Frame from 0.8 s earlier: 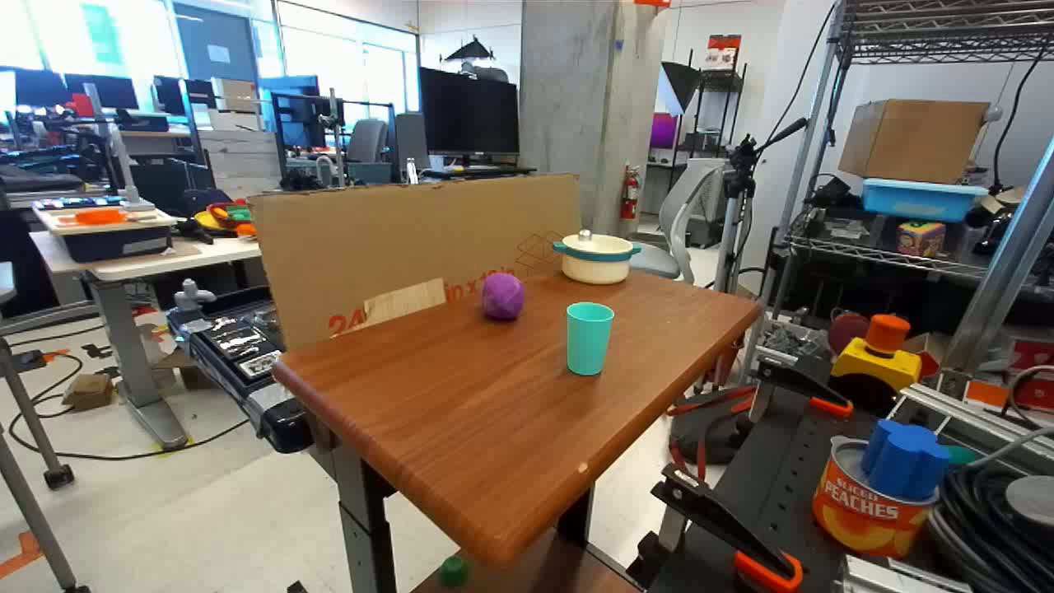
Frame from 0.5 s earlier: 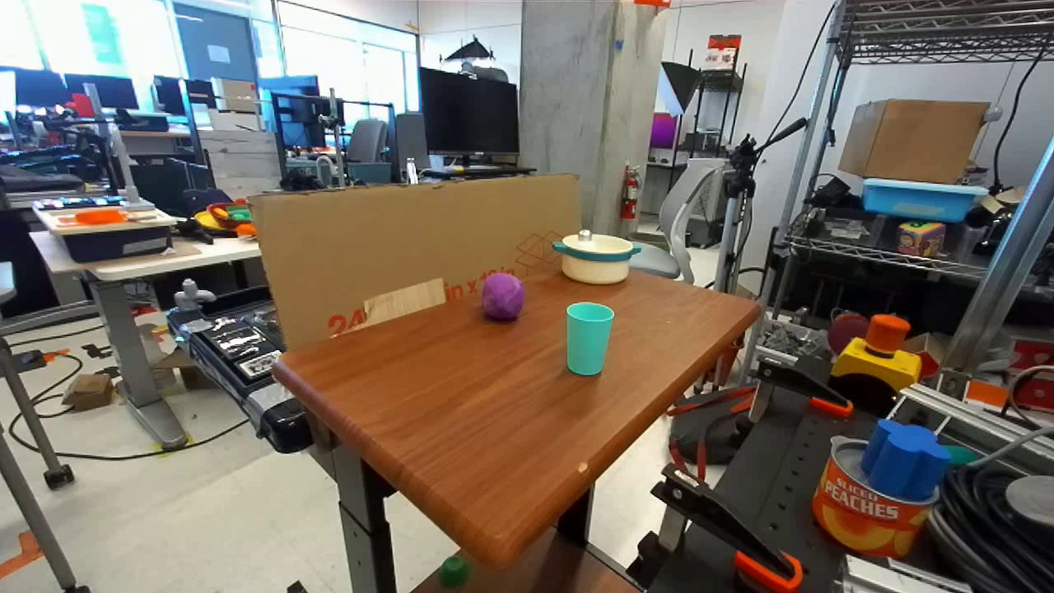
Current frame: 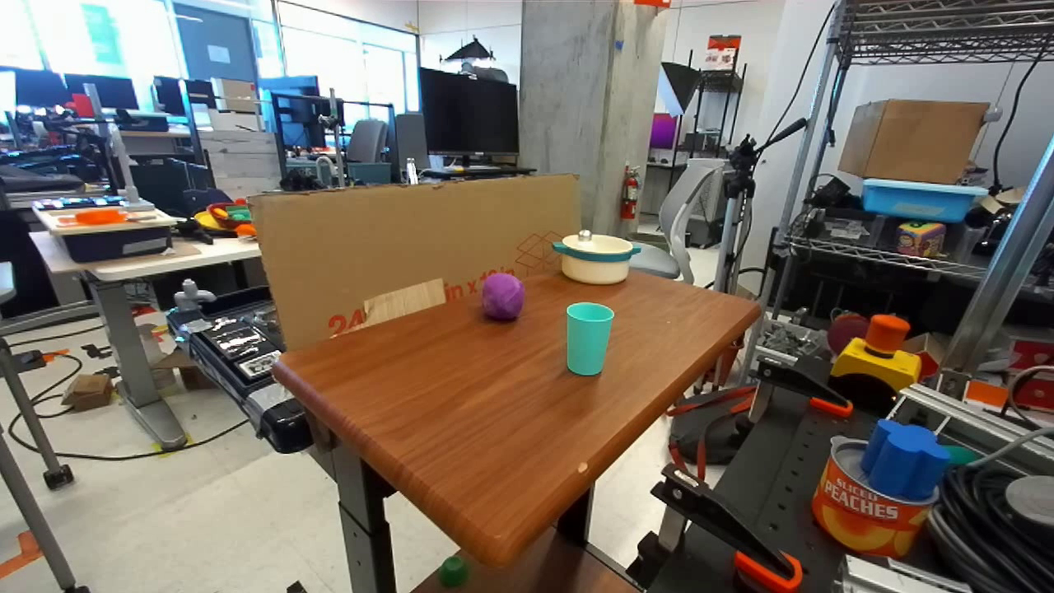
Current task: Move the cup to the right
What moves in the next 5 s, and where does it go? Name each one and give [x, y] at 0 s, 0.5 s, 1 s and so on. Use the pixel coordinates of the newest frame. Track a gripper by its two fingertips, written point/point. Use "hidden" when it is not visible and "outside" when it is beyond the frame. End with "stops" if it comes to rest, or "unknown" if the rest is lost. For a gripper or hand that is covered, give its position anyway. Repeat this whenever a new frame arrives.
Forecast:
teal plastic cup: [588, 338] [588, 338] [588, 338] [588, 338] [588, 338] [588, 338] [588, 322] [603, 288] [623, 251] [628, 268] [631, 287]
gripper: outside [736, 94]/[701, 90] [664, 197]/[612, 210] [626, 237]/[572, 258] [615, 279]/[565, 310] [610, 310]/[570, 341] [603, 311]/[579, 329] [615, 243]/[590, 250] [639, 232]/[614, 236] [642, 273]/[618, 279] [655, 273]/[616, 283]

